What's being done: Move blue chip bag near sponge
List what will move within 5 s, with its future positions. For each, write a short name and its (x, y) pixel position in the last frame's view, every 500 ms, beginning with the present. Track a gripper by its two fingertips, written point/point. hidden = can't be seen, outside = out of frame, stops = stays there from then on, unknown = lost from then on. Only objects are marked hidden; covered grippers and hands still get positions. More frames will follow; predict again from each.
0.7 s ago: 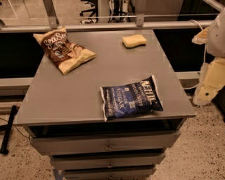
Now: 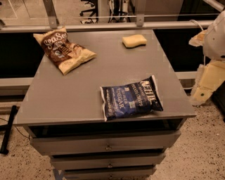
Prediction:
blue chip bag: (131, 99) (131, 99) (131, 99) (130, 99) (129, 99) (137, 86) (140, 80) (143, 75) (146, 63) (146, 53) (144, 48)
robot gripper with yellow fingers: (193, 104)/(189, 43) (172, 109)/(171, 58) (154, 112)/(155, 70) (142, 111)/(143, 79) (137, 105)/(139, 87) (146, 85)/(147, 74) (150, 77)/(151, 68) (152, 72)/(153, 63) (156, 62)/(156, 53) (156, 53)/(157, 44) (153, 48)/(154, 39)

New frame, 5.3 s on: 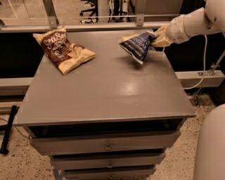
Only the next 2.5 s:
blue chip bag: (142, 45) (140, 47) (139, 47) (140, 51) (142, 56) (142, 59)
robot gripper with yellow fingers: (152, 44)/(152, 36) (149, 47)/(150, 39) (149, 49)/(149, 41) (151, 52)/(153, 33) (153, 56)/(156, 26) (155, 58)/(159, 21)

